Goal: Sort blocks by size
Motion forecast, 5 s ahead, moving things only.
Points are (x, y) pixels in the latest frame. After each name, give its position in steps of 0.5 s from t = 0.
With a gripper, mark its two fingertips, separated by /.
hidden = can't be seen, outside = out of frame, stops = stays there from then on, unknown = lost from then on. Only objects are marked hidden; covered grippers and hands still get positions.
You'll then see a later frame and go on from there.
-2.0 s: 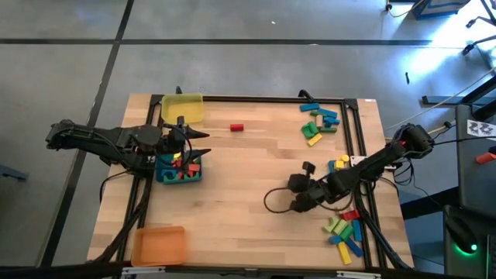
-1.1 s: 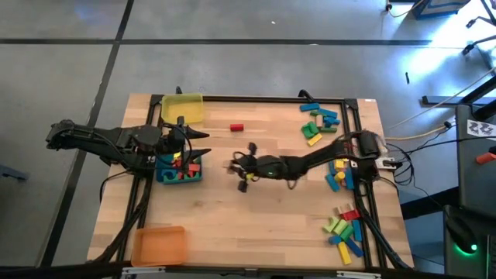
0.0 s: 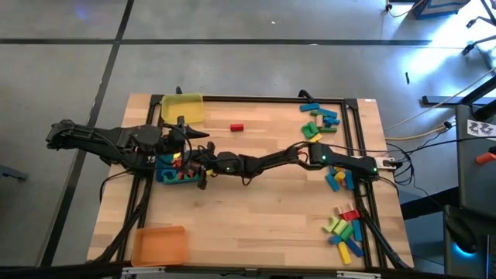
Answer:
green arch block: (307, 132) (307, 132) (307, 132) (307, 132) (307, 132) hidden hidden (304, 133) (288, 145) (291, 137) (287, 144)
robot's left gripper: (210, 136)/(212, 149) (210, 136)/(211, 149) (209, 135)/(211, 148) (218, 139)/(220, 151) (229, 141)/(232, 152) (234, 146)/(237, 156) (236, 146)/(239, 156) (236, 148)/(239, 158) (236, 155)/(238, 166) (232, 152)/(234, 163) (230, 153)/(232, 164)
robot's right gripper: (185, 165)/(187, 160) (191, 166)/(194, 156) (222, 158)/(226, 147) (260, 151)/(266, 141) (284, 137)/(291, 130) (296, 137)/(304, 132) (306, 134)/(311, 131) (306, 134)/(306, 134) (287, 143)/(287, 143) (285, 140)/(289, 136) (286, 147)/(295, 138)

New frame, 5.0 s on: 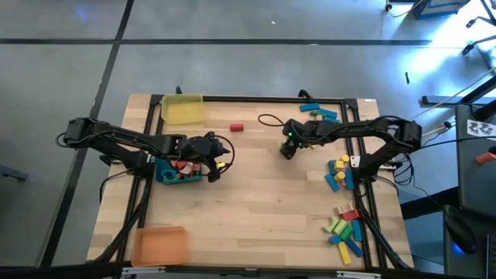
green arch block: (287, 144) (289, 143) (290, 143) (288, 145) (281, 146) (266, 148) (251, 151) (233, 153) (214, 155) (197, 155) (189, 156)
robot's left gripper: (230, 153)/(232, 164) (230, 153)/(232, 164) (231, 152)/(232, 164) (231, 152)/(232, 164) (230, 153)/(232, 164) (223, 152)/(223, 165) (213, 152)/(212, 165) (211, 153)/(209, 166) (211, 151)/(210, 165) (208, 148)/(207, 161) (208, 148)/(207, 161)
robot's right gripper: (286, 147)/(295, 138) (290, 145)/(298, 139) (293, 145)/(301, 139) (295, 143)/(297, 142) (295, 141)/(296, 140) (274, 145)/(275, 144) (256, 147)/(256, 145) (239, 153)/(240, 151) (218, 154)/(219, 152) (201, 153)/(202, 152) (191, 153)/(192, 151)

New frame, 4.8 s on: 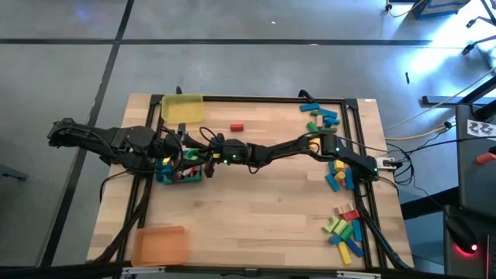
green arch block: (191, 156) (187, 157) (187, 158) (186, 159) (185, 162) stops
robot's left gripper: (208, 148)/(207, 161) (208, 148)/(207, 161) (208, 148)/(207, 161) (208, 148)/(207, 161) (208, 142)/(208, 155) (212, 143)/(212, 156) (222, 145)/(223, 157) (227, 144)/(229, 155) (227, 145)/(229, 156) (227, 145)/(229, 156) (220, 144)/(221, 156)
robot's right gripper: (194, 153)/(195, 151) (189, 153)/(190, 151) (191, 159)/(192, 157) (196, 166)/(198, 157) (221, 162)/(224, 153) (258, 155)/(262, 147) (280, 143)/(286, 136) (305, 131)/(313, 126) (310, 128)/(317, 124) (309, 133)/(315, 128) (308, 133)/(312, 130)

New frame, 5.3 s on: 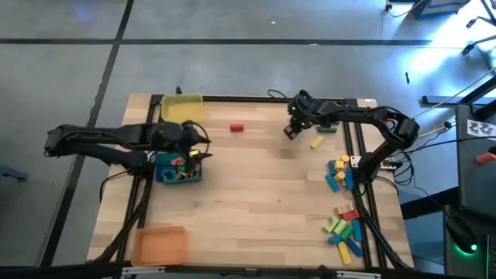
green cylinder block: hidden (257, 111) (230, 106) (204, 101) (198, 103) (198, 106) (198, 111) (198, 114) (195, 113) hidden hidden
robot's left gripper: (211, 142)/(212, 154) (203, 135)/(204, 147) (197, 130)/(199, 142) (196, 129)/(198, 142) (197, 129)/(198, 141) (197, 129)/(198, 141) (197, 129)/(198, 141) (197, 128)/(199, 141) (203, 130)/(204, 143) (214, 128)/(218, 139) (222, 125)/(226, 134)
robot's right gripper: (291, 127)/(295, 123) (254, 115)/(257, 111) (225, 110)/(228, 106) (199, 104)/(202, 100) (194, 107)/(198, 103) (196, 109)/(199, 105) (196, 110)/(200, 105) (193, 108)/(198, 101) (217, 96)/(221, 86) (242, 108)/(247, 97) (261, 130)/(265, 120)

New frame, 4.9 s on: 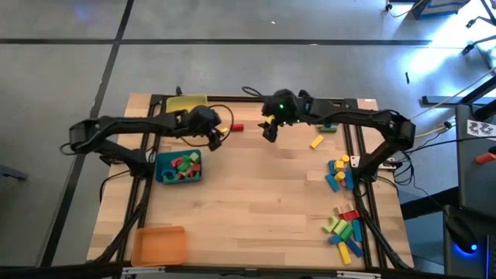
red cylinder block: (237, 127) (237, 127) (237, 127) (236, 127) (225, 118) (206, 108) hidden hidden hidden (201, 118) (201, 118)
robot's left gripper: (219, 123)/(223, 133) (231, 123)/(235, 132) (235, 125)/(238, 133) (236, 127)/(237, 132) (226, 117)/(228, 122) (201, 104)/(205, 109) (192, 106)/(197, 109) (191, 104)/(198, 110) (220, 121)/(223, 128) (229, 147)/(231, 155) (231, 150)/(232, 159)
robot's right gripper: (259, 126)/(263, 116) (265, 138)/(269, 129) (263, 145)/(266, 136) (263, 145)/(266, 136) (263, 145)/(266, 136) (263, 145)/(266, 136) (263, 145)/(266, 136) (263, 145)/(266, 136) (272, 143)/(277, 134) (310, 138)/(318, 131) (317, 124)/(327, 120)

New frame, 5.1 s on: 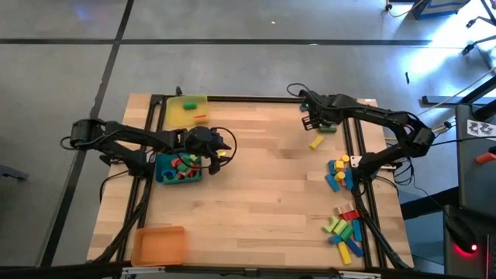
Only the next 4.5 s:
blue cylinder block: hidden (332, 121) (332, 121) hidden hidden (250, 106) (231, 105) (208, 102) (201, 105) (203, 109)
robot's left gripper: (231, 150)/(232, 159) (232, 150)/(233, 159) (232, 150)/(233, 159) (232, 150)/(233, 159) (225, 145)/(226, 154) (207, 122)/(210, 131) (203, 117)/(206, 126) stops
robot's right gripper: (318, 122)/(328, 119) (325, 121)/(335, 118) (325, 125)/(334, 123) (326, 123)/(332, 121) (299, 111)/(304, 108) (253, 108)/(257, 104) (228, 109)/(232, 105) (207, 103)/(211, 99) (201, 106)/(204, 103) (203, 110)/(207, 106)

